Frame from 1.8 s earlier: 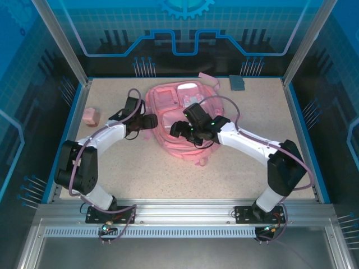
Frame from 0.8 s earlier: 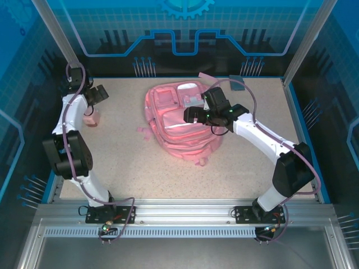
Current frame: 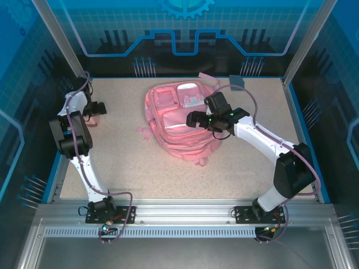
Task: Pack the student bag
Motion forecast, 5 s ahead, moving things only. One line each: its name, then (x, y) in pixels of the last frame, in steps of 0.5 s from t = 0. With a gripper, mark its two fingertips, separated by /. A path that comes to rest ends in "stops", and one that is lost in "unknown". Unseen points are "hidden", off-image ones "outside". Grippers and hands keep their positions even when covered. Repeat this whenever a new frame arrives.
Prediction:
small pink cube: (91, 117) (93, 119) (119, 116) (151, 125) (168, 129) (179, 132) (185, 138) (192, 134) (184, 125) (180, 121) (176, 127)
robot's left gripper: (83, 119)/(101, 114) (87, 117)/(97, 115) (106, 116)/(116, 112) (148, 120)/(158, 120) (160, 125)/(170, 126) (168, 128)/(178, 130) (178, 138)/(187, 139) (184, 130)/(193, 129) (172, 126)/(179, 121) (171, 122)/(177, 115) (165, 130)/(174, 120)
robot's right gripper: (190, 122)/(208, 125) (190, 122)/(208, 126) (191, 123)/(210, 127) (201, 122)/(214, 128) (202, 124)/(206, 127) (199, 110)/(200, 111) (196, 106)/(197, 106) (196, 104)/(197, 105) (195, 104)/(195, 105) stops

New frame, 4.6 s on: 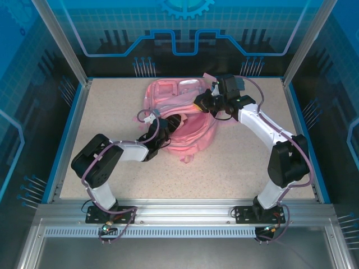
pink backpack: (181, 116) (177, 119) (175, 122) (175, 117) (180, 117) stops
small pink cube: (179, 121) (176, 128) (174, 132) (179, 130) hidden hidden hidden hidden hidden hidden hidden
robot's left gripper: (170, 123)/(176, 115) (164, 132)/(173, 121) (157, 138)/(167, 128) (152, 145)/(161, 138) (142, 131)/(155, 123) (140, 128)/(156, 127) (145, 125)/(155, 124) (150, 125)/(156, 125) (151, 129)/(154, 129) stops
robot's right gripper: (194, 103)/(194, 104) (192, 105)/(192, 106) (192, 108)/(193, 108) (197, 112)/(198, 112) (213, 112)/(222, 117) (202, 117)/(216, 122) (188, 131)/(201, 135) stops

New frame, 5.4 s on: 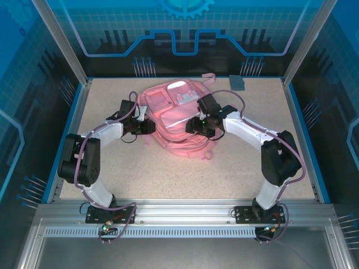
pink backpack: (180, 117) (180, 117) (177, 116) (174, 116) (171, 116) (171, 117) stops
robot's left gripper: (151, 129)/(155, 128) (151, 127)/(151, 127) (153, 132)/(153, 132) (165, 144)/(165, 144) (181, 148)/(182, 148) (167, 139)/(181, 138) (147, 140)/(162, 132) (151, 142)/(161, 132) (159, 141)/(163, 135) (162, 139)/(164, 137) (159, 137)/(160, 137)
robot's right gripper: (189, 131)/(199, 133) (189, 131)/(199, 133) (188, 130)/(197, 133) (185, 128)/(193, 131) (190, 127)/(201, 130) (198, 126)/(212, 128) (181, 143)/(192, 140) (182, 150)/(187, 148) (183, 147)/(183, 147) (183, 146)/(184, 146) (204, 125)/(205, 125)

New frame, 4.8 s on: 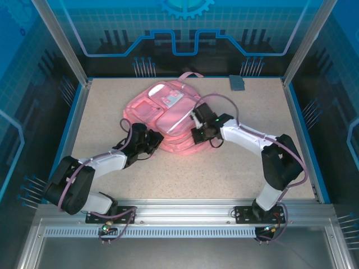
pink backpack: (170, 117) (166, 117) (162, 119) (158, 122) (156, 121) (154, 120) (155, 122) (160, 126) stops
robot's left gripper: (162, 138)/(162, 137) (149, 137)/(151, 134) (125, 137)/(134, 126) (135, 142)/(140, 132) (139, 141)/(140, 139) (139, 140)/(139, 140) (137, 140)/(138, 139) (130, 145)/(136, 138) (137, 147)/(141, 142) (139, 145)/(139, 145) (138, 146)/(139, 145)
robot's right gripper: (197, 136)/(197, 136) (194, 132)/(194, 132) (159, 144)/(159, 144) (154, 144)/(154, 144) (160, 144)/(160, 144) (186, 129)/(187, 129) (183, 117)/(183, 117) (188, 131)/(188, 131) (183, 134)/(183, 134) (189, 131)/(189, 131) (198, 116)/(198, 116)

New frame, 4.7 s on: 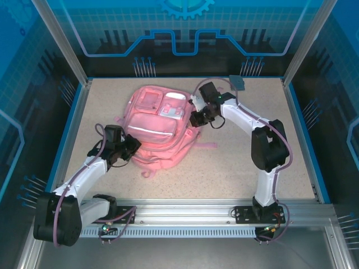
pink backpack: (160, 127) (161, 127) (164, 126) (167, 126) (167, 126) (167, 126) (167, 125) (168, 124) (171, 124) stops
robot's left gripper: (139, 145)/(139, 145) (139, 145)/(139, 145) (148, 146)/(150, 143) (148, 146)/(151, 143) (148, 147)/(152, 143) (148, 146)/(152, 143) (148, 146)/(152, 142) (149, 146)/(152, 143) (150, 143)/(153, 140) (149, 143)/(156, 138) (169, 143)/(179, 143)
robot's right gripper: (192, 124)/(192, 124) (195, 122)/(200, 121) (174, 129)/(186, 126) (172, 130)/(183, 127) (179, 140)/(188, 137) (183, 140)/(187, 136) (184, 136)/(188, 132) (185, 138)/(185, 137) (177, 147)/(178, 147) (179, 140)/(190, 135) (184, 130)/(196, 130)

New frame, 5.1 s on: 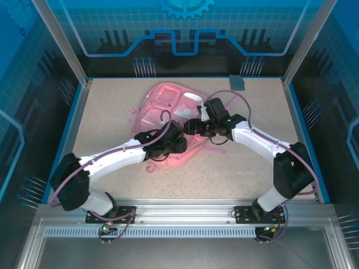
pink backpack: (173, 124) (173, 124) (173, 123) (175, 124) (179, 127) (183, 130) (185, 131) (185, 130) (185, 130) (184, 128) (181, 126)
robot's left gripper: (173, 144)/(183, 144) (173, 143)/(178, 143) (175, 144)/(175, 144) (174, 144)/(174, 144) (161, 138)/(161, 138) (183, 146)/(183, 146) (195, 149)/(195, 149) (183, 150)/(184, 150) (168, 148)/(169, 148) (163, 143)/(163, 143) (144, 135)/(158, 136)
robot's right gripper: (185, 129)/(198, 131) (188, 130)/(200, 132) (184, 130)/(193, 135) (184, 134)/(184, 135) (191, 130)/(194, 132) (201, 130)/(209, 136) (204, 138)/(209, 143) (208, 137)/(209, 138) (209, 136)/(210, 137) (206, 135)/(207, 136) (196, 123)/(209, 128)

